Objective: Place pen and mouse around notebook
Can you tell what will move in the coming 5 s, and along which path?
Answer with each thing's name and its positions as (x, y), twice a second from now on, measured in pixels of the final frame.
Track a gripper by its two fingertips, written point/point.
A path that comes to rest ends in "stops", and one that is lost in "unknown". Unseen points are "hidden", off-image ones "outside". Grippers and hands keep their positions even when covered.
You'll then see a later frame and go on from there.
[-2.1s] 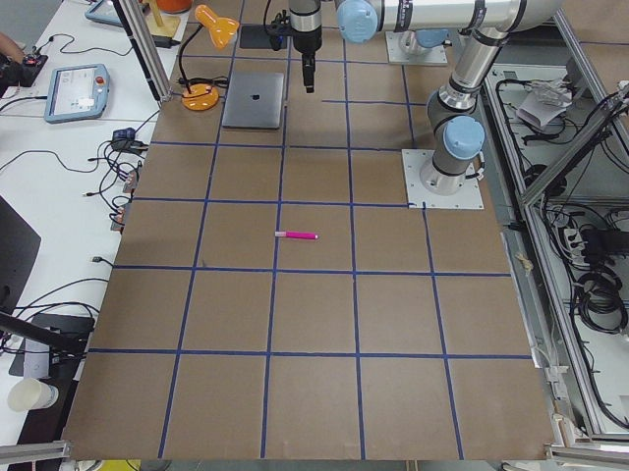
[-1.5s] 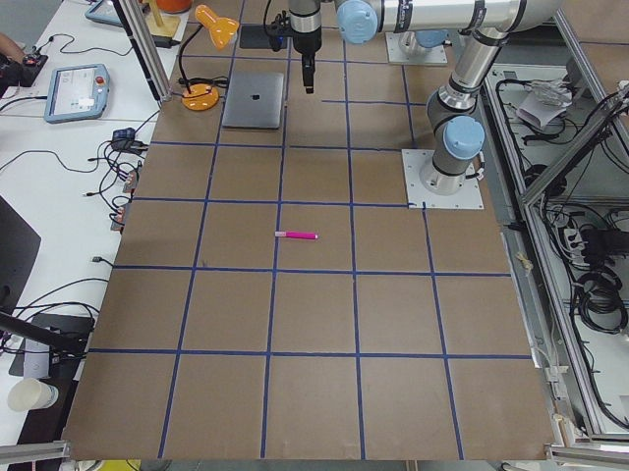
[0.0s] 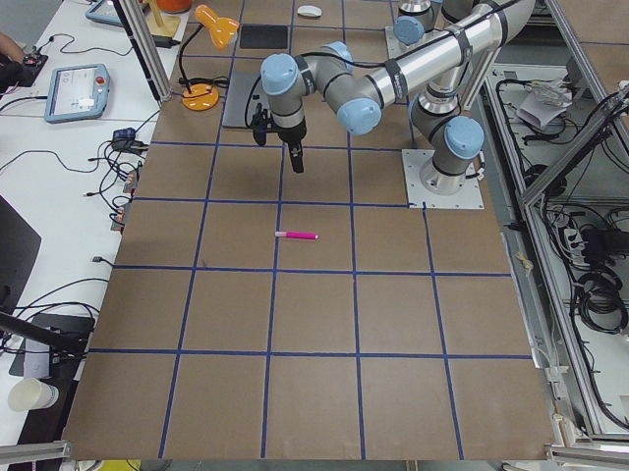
pink pen: (296, 235) (296, 235) (296, 235) (296, 235) (297, 235) (297, 234) (289, 222) (276, 203) (276, 169) (276, 136) (288, 115)
white computer mouse: (310, 12) (310, 12) (310, 12) (310, 12) (310, 10) (310, 8) (299, 7) (282, 8) (274, 20) (265, 32) (264, 35)
robot's left gripper: (299, 174)/(297, 150) (292, 219)/(295, 194) (292, 238)/(296, 213) (292, 244)/(295, 220) (294, 244)/(297, 226) (298, 237)/(299, 233) (294, 233)/(294, 228) (279, 210)/(278, 206) (274, 175)/(271, 172) (280, 139)/(276, 137) (292, 118)/(288, 116)
robot's right gripper: (300, 1)/outside (305, 11)/outside (308, 15)/(310, 4) (307, 19)/(309, 8) (306, 19)/(308, 9) (307, 16)/(308, 8) (304, 9)/(305, 1) (283, 14)/(283, 6) (264, 31)/(264, 23) (264, 39)/(264, 31) (264, 42)/(264, 34)

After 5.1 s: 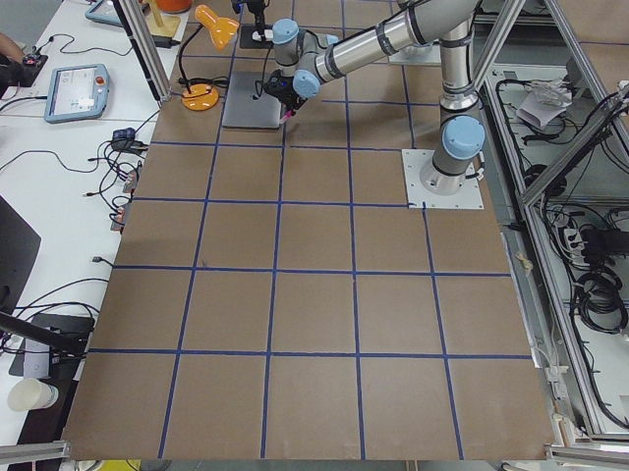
pink pen: (290, 113) (297, 104) (301, 102) stops
robot's left gripper: (293, 116)/(290, 114) (300, 106)/(297, 105) (305, 103)/(302, 102) (308, 100)/(303, 98) (306, 100)/(290, 90) (290, 106)/(280, 90) (279, 110)/(277, 92) (291, 102)/(290, 84) (297, 97)/(296, 79) (308, 94)/(308, 75) (309, 96)/(309, 76)
robot's right gripper: (264, 42)/(264, 33) (258, 31)/(258, 19) (265, 8)/outside outside outside outside stops

